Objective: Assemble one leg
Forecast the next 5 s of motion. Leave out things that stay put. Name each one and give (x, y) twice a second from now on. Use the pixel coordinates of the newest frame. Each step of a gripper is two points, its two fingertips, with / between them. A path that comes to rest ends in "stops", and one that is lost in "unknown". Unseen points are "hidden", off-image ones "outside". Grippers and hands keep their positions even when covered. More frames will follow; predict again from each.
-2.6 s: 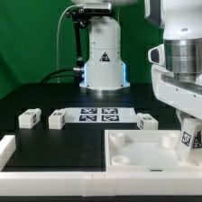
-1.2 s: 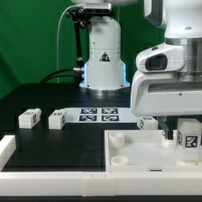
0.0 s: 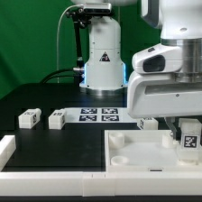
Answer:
white table leg with tags: (190, 141) (189, 141) (189, 141) (188, 141) (188, 141) (188, 141) (188, 141) (185, 141) (185, 142) (187, 142) (188, 142)
gripper: (181, 139)/(199, 138) (182, 137)/(198, 141) (184, 137)/(193, 143) (180, 134)/(199, 146) (170, 137)/outside (167, 140)/outside (166, 143)/(200, 138) (175, 142)/(191, 140) (177, 140)/(194, 142) (184, 138)/(196, 144) (183, 137)/(197, 146)

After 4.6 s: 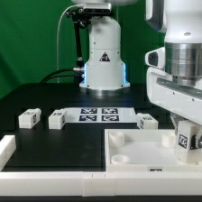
gripper: (184, 138)/(196, 144) (181, 135)/(200, 148) (172, 137)/outside (170, 139)/outside (168, 142)/outside (178, 141)/(195, 140) (179, 139)/(196, 143) (185, 137)/(194, 144) (185, 136)/(193, 145) (177, 133)/outside (171, 137)/outside

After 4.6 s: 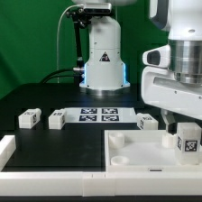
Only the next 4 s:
gripper: (175, 134)/outside (169, 138)/outside (167, 141)/outside (177, 140)/(194, 140) (178, 139)/(195, 141) (184, 137)/(196, 143) (190, 136)/(192, 143) (191, 136)/(191, 143) (191, 132)/(193, 148)

